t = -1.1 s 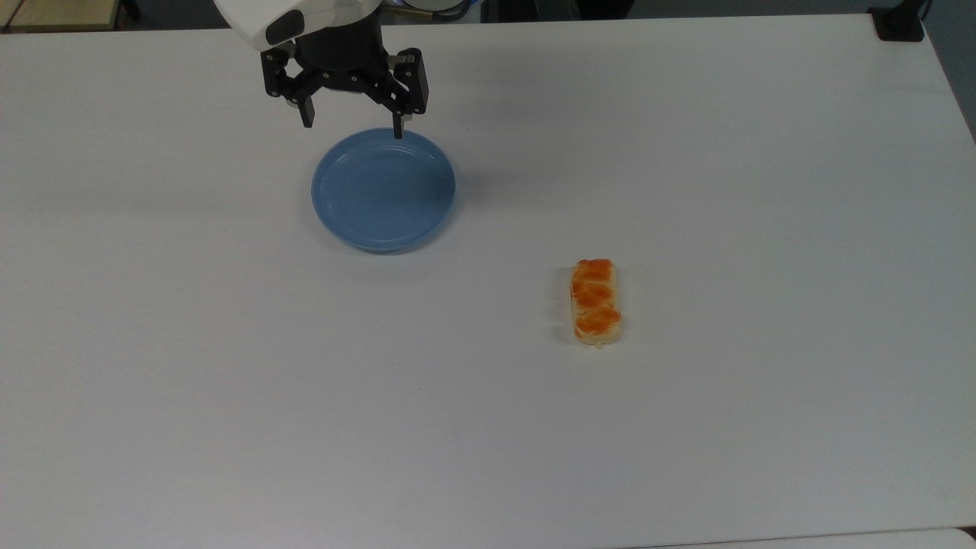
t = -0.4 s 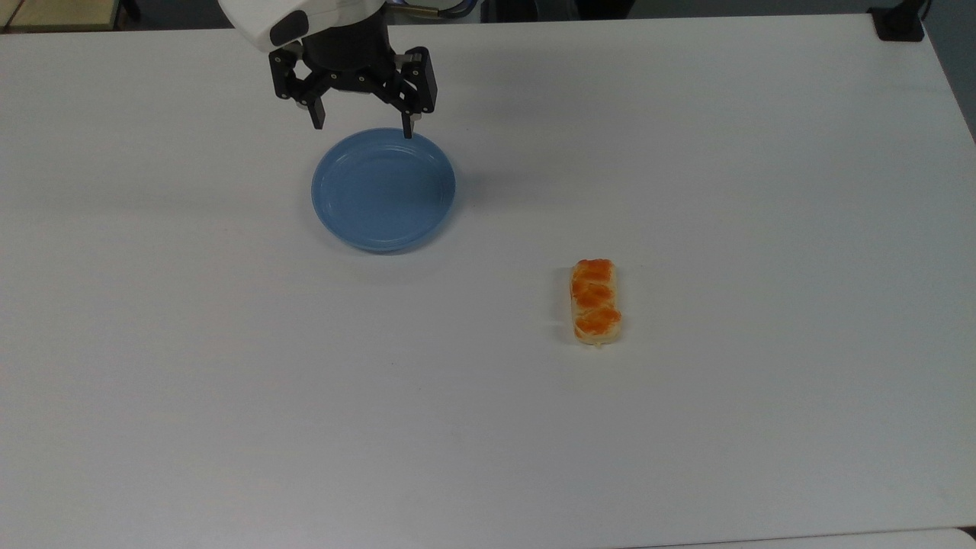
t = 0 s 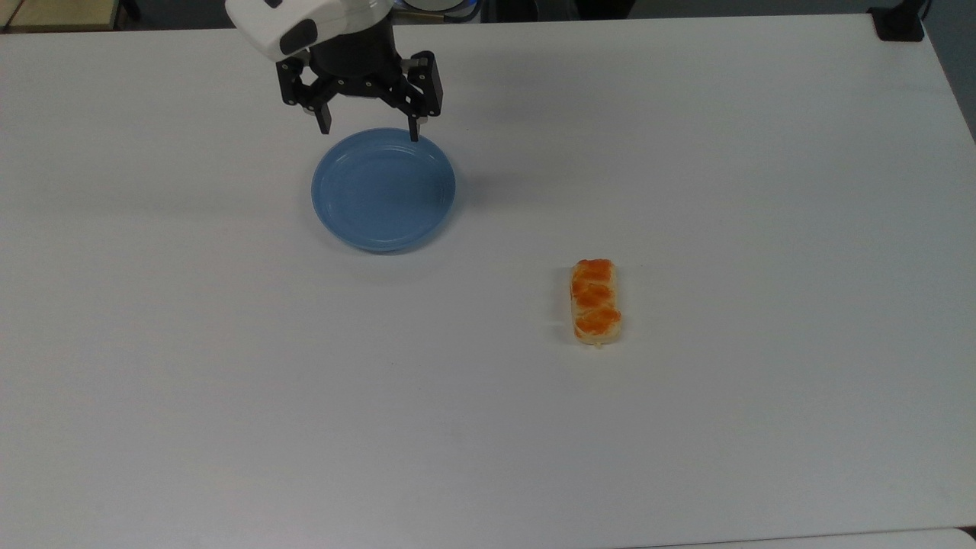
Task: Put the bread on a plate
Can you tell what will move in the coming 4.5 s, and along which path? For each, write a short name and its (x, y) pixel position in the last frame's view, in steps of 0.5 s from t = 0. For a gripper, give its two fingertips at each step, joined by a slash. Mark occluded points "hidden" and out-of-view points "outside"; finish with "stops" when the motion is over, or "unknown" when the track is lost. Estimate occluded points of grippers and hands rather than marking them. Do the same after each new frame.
golden bread roll: (595, 302) (595, 302) (595, 302) (595, 302) (587, 300) (561, 291) (440, 217) (406, 184) stops
gripper: (329, 127)/(410, 134) (431, 184)/(509, 182) (524, 250)/(596, 251) (566, 287)/(635, 289) (576, 312)/(635, 316) (541, 301)/(581, 303) (416, 224)/(457, 223) (383, 191)/(424, 189) (365, 185)/(429, 183) (357, 155)/(433, 160)

